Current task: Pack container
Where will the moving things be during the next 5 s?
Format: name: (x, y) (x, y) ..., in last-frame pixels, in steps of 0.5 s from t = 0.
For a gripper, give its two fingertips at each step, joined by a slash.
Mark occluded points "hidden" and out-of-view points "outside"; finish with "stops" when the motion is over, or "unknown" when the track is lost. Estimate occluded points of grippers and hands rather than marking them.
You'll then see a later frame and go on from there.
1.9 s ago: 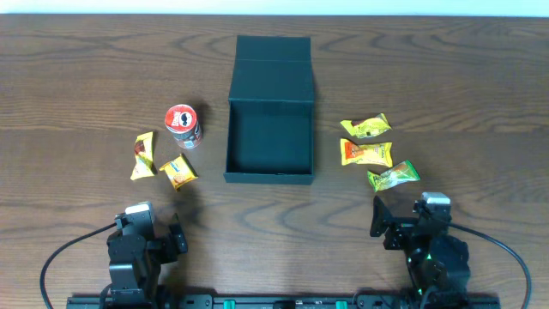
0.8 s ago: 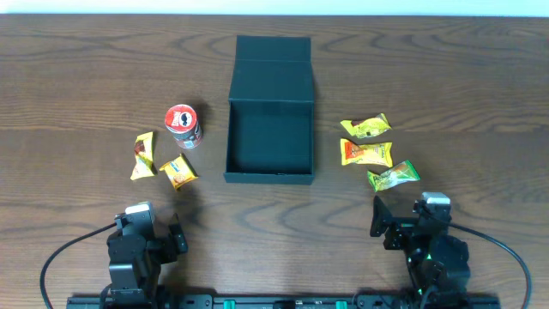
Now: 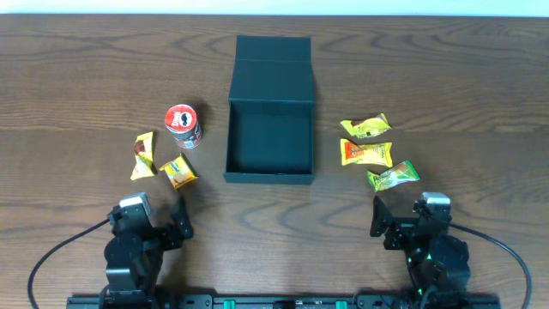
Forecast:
small red Pringles can: (184, 126) (184, 126) (184, 126) (184, 126) (184, 126) (184, 126) (184, 126) (184, 126) (186, 124) (188, 111) (227, 109)
robot's left gripper: (143, 207)/(182, 199) (158, 194)/(191, 187) (165, 175)/(201, 169) (166, 148)/(203, 142) (157, 139)/(195, 134) (148, 140)/(187, 137) (156, 123)/(194, 127) (167, 126)/(204, 130) (173, 122)/(200, 123) (169, 105)/(197, 103) (197, 72)/(217, 63)

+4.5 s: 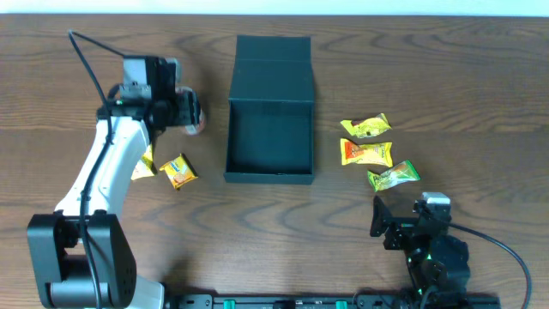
small red Pringles can: (188, 111) (227, 109) (266, 106) (285, 107) (297, 124) (284, 129) (268, 136) (261, 152) (258, 159) stops
robot's left gripper: (169, 105)/(197, 103) (197, 72)/(217, 63) (250, 106)/(264, 93) (266, 107)/(279, 92) (279, 125)/(293, 110) (266, 133)/(279, 112) (262, 149)/(276, 119) (266, 133)/(276, 113) (248, 127)/(249, 126) (253, 141)/(254, 141) (248, 148)/(249, 148)

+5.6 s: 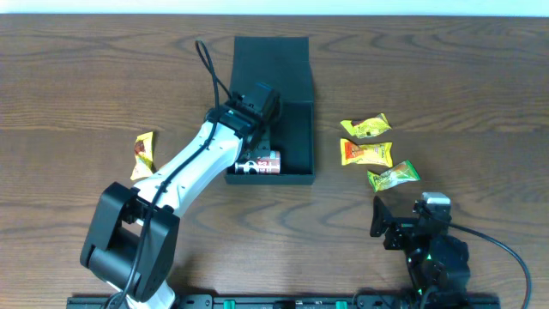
robot's left gripper: (249, 144)/(250, 144) (291, 142)/(292, 142) (284, 162)/(285, 162) (282, 165)/(282, 165) (283, 128)/(283, 128) (189, 144)/(190, 144) (166, 180)/(167, 180) (161, 188)/(180, 181) (164, 198)/(197, 182) (161, 188)/(190, 168) (169, 182)/(194, 163)

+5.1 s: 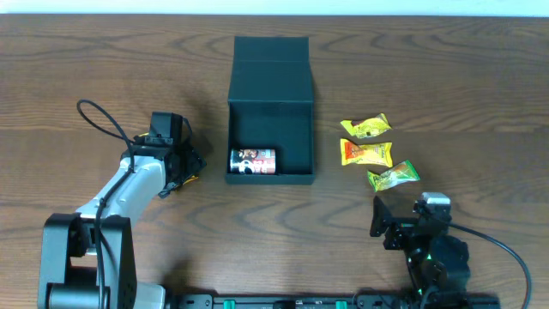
small yellow biscuit packet: (178, 172) (180, 173) (187, 167) (231, 125) (276, 131) (297, 156) (297, 160) (297, 160) (296, 163) stops
robot's left gripper: (169, 181)/(194, 163) (169, 181)/(192, 166) (173, 177)/(189, 169) (192, 110)/(210, 109) (277, 135)/(285, 152) (292, 156)/(290, 174) (296, 149)/(293, 166) (295, 148)/(293, 165) (294, 154)/(293, 171) (294, 150)/(293, 175) (293, 142)/(292, 169)

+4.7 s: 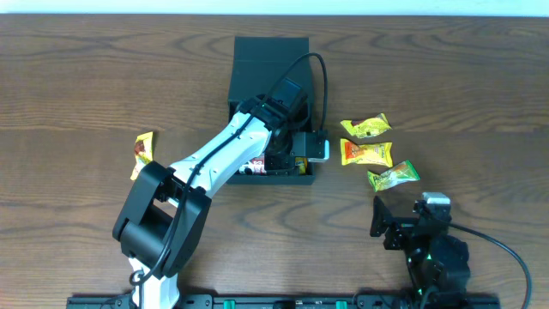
long yellow and brown snack packet: (143, 155) (143, 155) (143, 155) (143, 155) (143, 155) (143, 155) (143, 155) (143, 155) (143, 155) (144, 155) (145, 142)
robot's left gripper: (294, 148)/(293, 175) (304, 104)/(307, 131) (282, 81)/(292, 106) (201, 75)/(215, 85) (146, 122)/(155, 123) (134, 155)/(149, 156) (127, 178)/(161, 172) (125, 165)/(156, 162) (130, 167)/(154, 165) (140, 159)/(144, 159) (142, 162)/(142, 162)
robot's right gripper: (377, 198)/(419, 200) (377, 198)/(419, 200) (377, 198)/(419, 200) (377, 198)/(419, 200) (381, 189)/(416, 199) (393, 180)/(411, 200) (368, 193)/(385, 209) (368, 193)/(386, 209) (368, 194)/(388, 208) (369, 193)/(390, 208) (375, 189)/(395, 204)

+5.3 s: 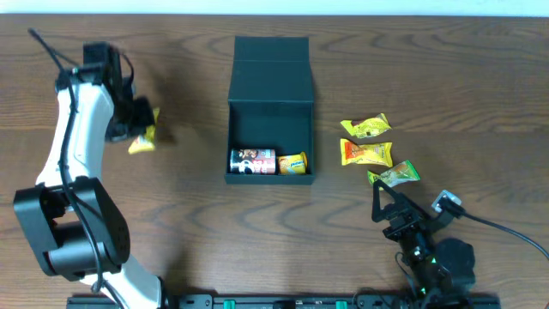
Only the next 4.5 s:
long yellow and brown snack packet: (145, 131) (215, 98) (229, 108) (243, 119) (256, 130) stops
robot's left gripper: (143, 127)/(144, 127) (215, 97)/(216, 97) (251, 118)/(251, 117) (260, 113)/(261, 113) (285, 130)/(285, 130) (276, 129)/(277, 129) (265, 123)/(265, 124) (281, 130)/(281, 131) (275, 124)/(276, 125) (276, 124)/(276, 125)
robot's right gripper: (377, 182)/(395, 195) (360, 192)/(375, 202) (357, 193)/(372, 203) stops

